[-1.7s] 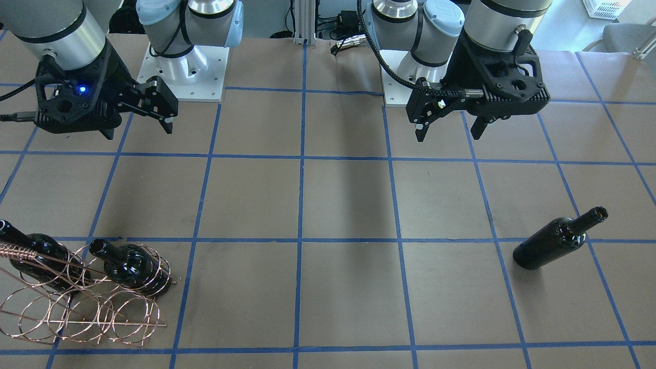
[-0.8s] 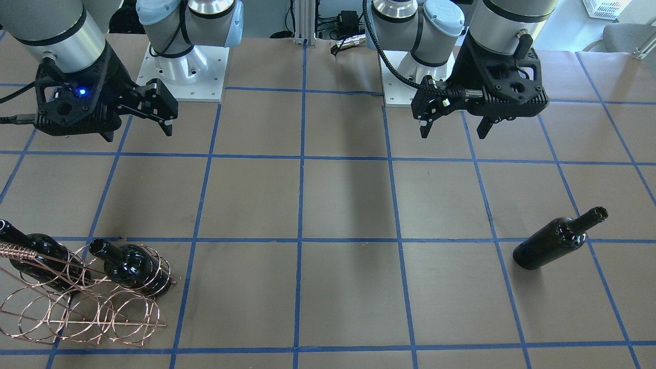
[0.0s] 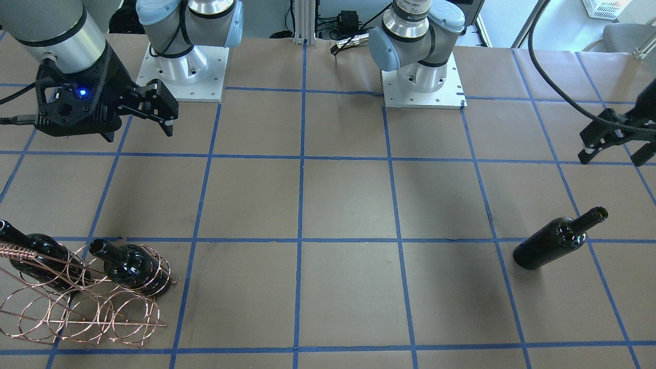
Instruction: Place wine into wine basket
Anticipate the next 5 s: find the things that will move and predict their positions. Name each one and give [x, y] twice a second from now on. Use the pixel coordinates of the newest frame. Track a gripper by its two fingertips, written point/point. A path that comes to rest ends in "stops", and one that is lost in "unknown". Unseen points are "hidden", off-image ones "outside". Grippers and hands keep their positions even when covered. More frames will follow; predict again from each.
dark wine bottle: [555, 241] [555, 241] [555, 241] [555, 241] [555, 241] [555, 241] [555, 241] [556, 240] [513, 218] [470, 195] [428, 178]
robot's left gripper: [632, 164]/[583, 162] [637, 204]/[592, 202] [623, 223]/[581, 221] [606, 228]/[569, 227] [605, 225]/[572, 225] [599, 222]/[573, 222] [594, 222]/[575, 221] [593, 221]/[577, 221] [592, 208]/[576, 208] [527, 168]/[511, 169] [431, 140]/[416, 144]

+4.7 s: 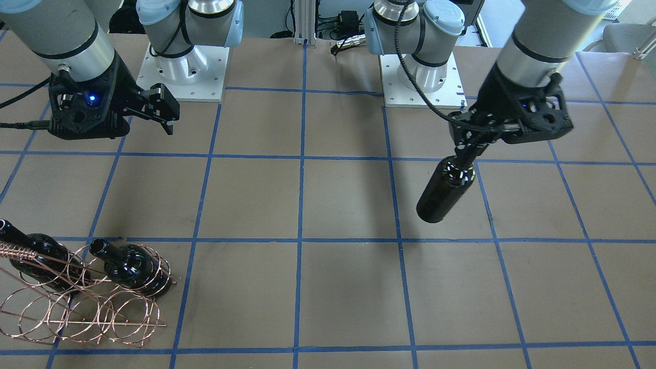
dark wine bottle: [449, 184] [407, 172] [365, 160] [342, 152] [340, 148] stops
robot's left gripper: [476, 153]/[460, 155] [393, 134]/[379, 139] [357, 124]/[344, 130] [349, 117]/[337, 123] [343, 115]/[331, 121] [346, 116]/[334, 122] [346, 117]/[334, 123] stops

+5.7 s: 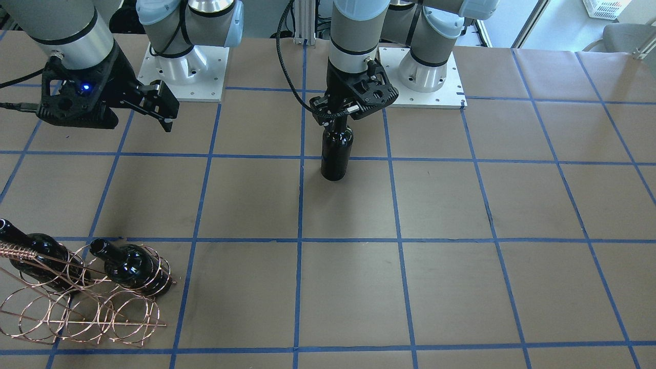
robot's left gripper: [352, 119]/[330, 130] [389, 123]/[350, 132] [461, 128]/[412, 126] [526, 126]/[474, 120] [546, 123]/[493, 117] [561, 119]/[508, 116] [576, 118]/[523, 116] stops
robot's right gripper: [169, 127]/[117, 125] [170, 128]/[119, 125] [169, 129]/[118, 126] [170, 129]/[118, 125] [177, 122]/[124, 120] [253, 104]/[201, 106] [333, 100]/[286, 104] [358, 106]/[315, 110] [355, 109]/[313, 113] [355, 114]/[315, 118] [355, 116]/[317, 120]

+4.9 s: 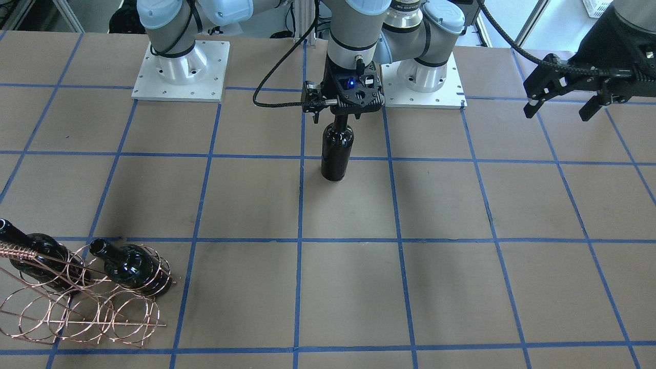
dark wine bottle: [336, 147] [336, 147] [336, 147] [337, 146] [338, 145] [339, 145] [339, 145] [297, 153] [241, 160] [157, 161] [72, 163]
robot's left gripper: [579, 117]/[528, 115] [579, 117]/[528, 115] [579, 117]/[528, 115] [579, 117]/[527, 115] [579, 117]/[527, 115] [578, 117]/[527, 115] [578, 117]/[527, 115] [576, 117]/[525, 115] [571, 117]/[520, 114] [562, 118]/[511, 114] [513, 116]/[461, 115]
robot's right gripper: [354, 115]/[316, 119] [356, 119]/[319, 124] [354, 120]/[323, 124] [351, 120]/[327, 123] [352, 120]/[329, 123] [349, 120]/[336, 122] [348, 120]/[335, 122] [324, 129]/[309, 132] [243, 126]/[226, 131] [130, 119]/[110, 125] [44, 114]/[21, 121]

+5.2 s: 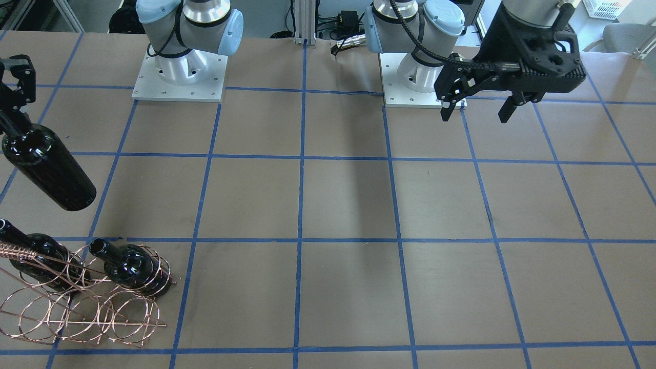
dark wine bottle: [44, 163] [48, 187] [51, 211] [55, 227] [57, 235] [59, 243] [65, 246] [71, 249] [77, 251] [80, 253] [85, 252]
robot's left gripper: [499, 119]/[447, 118] [482, 123]/[427, 121] [475, 126]/[420, 123] [473, 126]/[419, 123] [474, 126]/[420, 123] [474, 126]/[420, 123] [472, 127]/[418, 122] stops
robot's right gripper: [28, 122]/[5, 129] [27, 157]/[4, 166] [36, 178]/[14, 187] [31, 199]/[8, 209] [35, 208]/[12, 219] [39, 214]/[16, 224] [43, 218]/[21, 228] [48, 222]/[27, 233] [57, 227]/[38, 237] [62, 231]/[42, 242] [66, 232]/[48, 242]

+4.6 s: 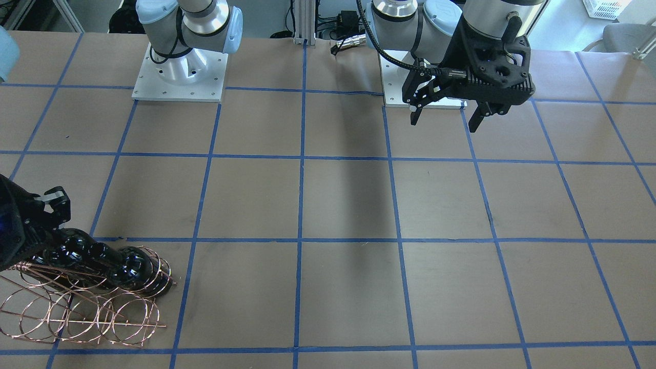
dark wine bottle: [81, 253] [86, 252] [85, 256] [70, 271] [54, 286] [47, 293] stops
copper wire wine basket: [82, 296] [84, 293] [82, 295] [73, 308] [64, 320] [59, 326] stops
dark wine bottle: [131, 268] [132, 264] [128, 265] [111, 275] [95, 284] [87, 289] stops
dark wine bottle: [45, 260] [47, 258] [44, 262] [30, 279] [17, 296] [10, 303] stops
robot's right gripper: [62, 232]/[43, 243] [67, 232]/[49, 242] [74, 230]/[56, 240] [76, 230]/[56, 241] [82, 213]/[27, 241] [79, 206]/[21, 234] [77, 203]/[17, 227] [79, 187]/[13, 197] [117, 168]/[55, 163] [149, 144]/[91, 137] [161, 135]/[105, 130]

